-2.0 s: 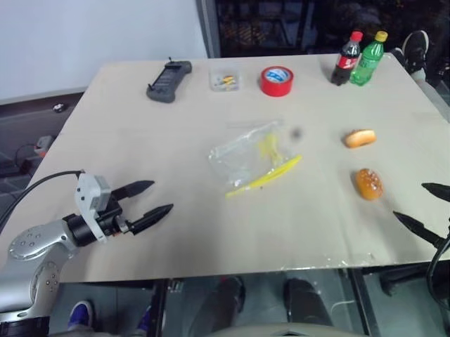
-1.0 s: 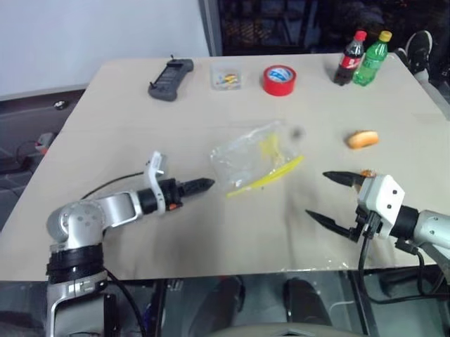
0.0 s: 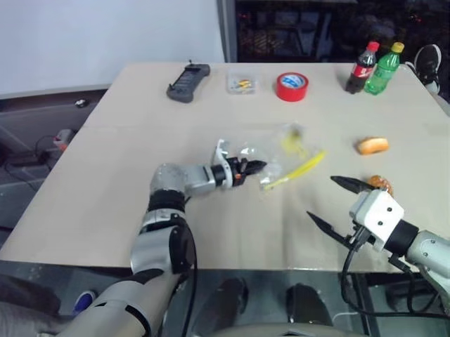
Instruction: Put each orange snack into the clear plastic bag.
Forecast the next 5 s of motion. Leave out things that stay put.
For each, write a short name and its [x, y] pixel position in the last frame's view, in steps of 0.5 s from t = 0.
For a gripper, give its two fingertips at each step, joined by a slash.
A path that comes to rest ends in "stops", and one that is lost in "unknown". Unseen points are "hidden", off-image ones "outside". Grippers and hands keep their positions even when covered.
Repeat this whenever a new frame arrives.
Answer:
clear plastic bag with yellow zipper: [280, 156] [269, 138] [258, 135] [270, 126] [257, 126] [255, 125] [258, 124] [260, 129] [250, 149] [243, 157] [244, 159]
round orange sesame bun: [379, 190] [370, 185] [366, 184] hidden hidden hidden hidden hidden [357, 179] [353, 178] [357, 179]
oblong orange bread roll: [373, 146] [361, 140] [357, 138] [356, 137] [354, 134] [351, 133] [351, 134] [353, 135] [348, 134] [342, 133] [347, 134]
left gripper: [267, 163]/[265, 166] [267, 139]/[264, 144] [259, 136]/[256, 140] [238, 138]/[236, 142] [247, 130]/[262, 151] [251, 128]/[261, 140] [255, 127]/[257, 130] [240, 135]/[242, 138] [243, 159]/[244, 162] [233, 170]/[234, 174] [230, 166]/[231, 170]
right gripper: [330, 178]/[307, 211] [318, 140]/[294, 167] [285, 143]/[281, 152] [297, 119]/[295, 126] [277, 121]/[276, 125] [271, 122]/[269, 126] [274, 124]/[271, 129] [294, 134]/[285, 144] [276, 149]/[273, 156] [259, 168]/[257, 171] [271, 156]/[259, 176]

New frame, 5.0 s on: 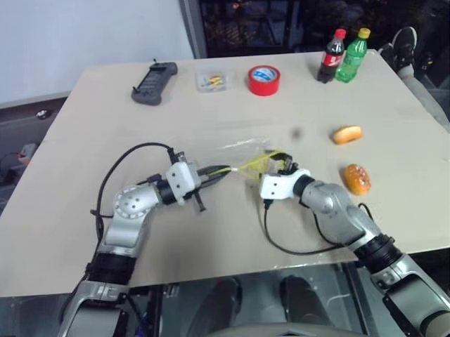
clear plastic bag with yellow zipper: [244, 159] [246, 140] [246, 138] [245, 144] [241, 154] [243, 148] [240, 150] [239, 150] [238, 150] [230, 151] [220, 155]
round orange sesame bun: [357, 179] hidden [357, 175] [308, 162] [262, 154] [260, 155] [256, 158] [255, 159] [253, 160] [245, 157] [237, 159]
oblong orange bread roll: [347, 134] [352, 136] [352, 136] [350, 136] [351, 136] [353, 136] [350, 135] [343, 132] [337, 130] [279, 150] [248, 161]
left gripper: [230, 166]/[231, 170] [229, 145]/[231, 148] [228, 144]/[230, 148] [233, 154]/[234, 157] [237, 170]/[239, 173] [226, 155]/[228, 158] [224, 151]/[226, 155] [224, 151]/[226, 155] [224, 152]/[226, 155] [223, 154]/[225, 158] [219, 161]/[221, 164]
right gripper: [271, 156]/[259, 176] [335, 134]/[308, 159] [354, 159]/[337, 174] [315, 160]/[301, 169] [270, 150]/[259, 161] [289, 139]/[275, 150] [345, 125]/[326, 126] [343, 126]/[326, 129] [340, 127]/[326, 132] [285, 146]/[268, 153] [256, 156]/[237, 163]

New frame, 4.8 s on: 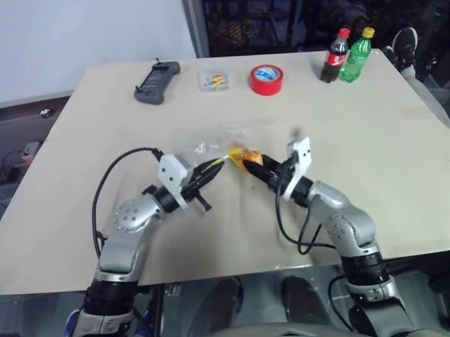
clear plastic bag with yellow zipper: [224, 152] [213, 160] [203, 168] [198, 166] [195, 162] [207, 150] [246, 123] [268, 120] [257, 154] stops
round orange sesame bun: [240, 157] [232, 162] [224, 167] [222, 167] [221, 165] [230, 154] [263, 128] [284, 125] [266, 159] stops
oblong orange bread roll: [252, 159] [240, 164] [228, 168] [224, 166] [223, 164] [232, 152] [264, 122] [287, 116] [274, 147] stops
left gripper: [222, 159]/[224, 162] [215, 164]/[217, 168] [207, 170]/[210, 173] [200, 164]/[203, 168] [194, 154]/[197, 157] [198, 139]/[200, 142] [224, 111]/[227, 114] [245, 112]/[247, 116] [238, 159]/[239, 164] [242, 157]/[243, 161] [243, 158]/[244, 163]
right gripper: [261, 154]/[243, 161] [248, 159]/[229, 164] [235, 164]/[215, 167] [232, 163]/[217, 171] [235, 163]/[226, 175] [252, 151]/[249, 161] [295, 113]/[295, 117] [325, 108]/[322, 118] [317, 157]/[309, 177] [243, 150]/[238, 171] [243, 154]/[240, 169]

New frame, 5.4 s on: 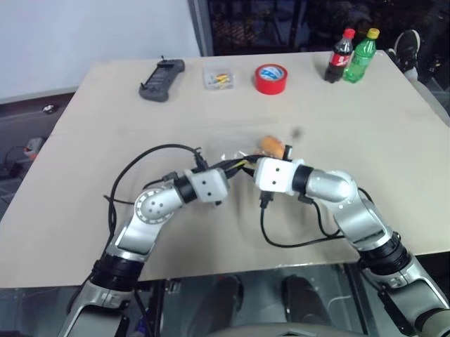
clear plastic bag with yellow zipper: [254, 154] [253, 154] [252, 154] [252, 155] [251, 156] [251, 156] [251, 156] [251, 156] [250, 148] [245, 137] [238, 130]
round orange sesame bun: [265, 159] [264, 159] [263, 159] [262, 159] [262, 159] [262, 159] [262, 159] [262, 159] [261, 152] [255, 143] [247, 141]
oblong orange bread roll: [273, 147] [272, 148] [271, 148] [271, 148] [271, 148] [271, 148] [271, 148] [271, 148] [268, 144] [261, 139] [252, 139]
left gripper: [244, 159]/[245, 164] [242, 158]/[242, 162] [241, 158]/[241, 162] [240, 159]/[241, 163] [239, 159]/[240, 164] [239, 159]/[240, 164] [239, 159]/[240, 164] [240, 160]/[240, 165] [228, 145]/[230, 149] [219, 118]/[221, 122] [223, 98]/[225, 103]
right gripper: [243, 157]/[241, 167] [249, 155]/[246, 166] [250, 153]/[245, 168] [246, 154]/[243, 165] [244, 157]/[242, 164] [243, 157]/[242, 164] [243, 154]/[240, 166] [243, 159]/[243, 164] [283, 150]/[282, 154] [320, 133]/[316, 139] [296, 126]/[285, 140]

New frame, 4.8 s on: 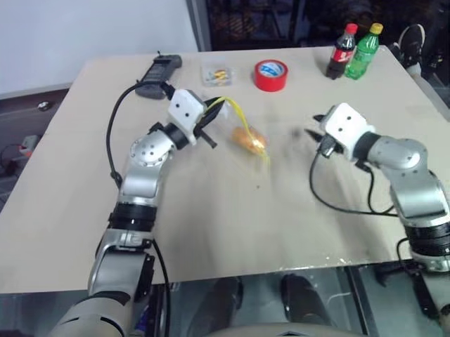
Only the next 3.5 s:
clear plastic bag with yellow zipper: [238, 129] [238, 131] [237, 130] [235, 129] [236, 128] [245, 132] [274, 108] [266, 147]
round orange sesame bun: [247, 140] [246, 142] [245, 142] [243, 141] [243, 140] [248, 142] [285, 120] [278, 150]
oblong orange bread roll: [252, 139] [252, 140] [252, 140] [250, 139] [250, 138] [252, 141] [288, 111] [288, 139]
left gripper: [222, 97]/[224, 101] [225, 101]/[227, 105] [225, 102]/[227, 106] [226, 101]/[228, 105] [225, 101]/[227, 105] [228, 105]/[230, 109] [251, 83]/[253, 88] [243, 156]/[247, 166]
right gripper: [313, 117]/[304, 129] [264, 143]/[246, 162] [255, 146]/[249, 152] [252, 146]/[247, 154] [252, 146]/[250, 150] [279, 144]/[277, 147] [326, 98]/[325, 102] [319, 161]/[315, 167]

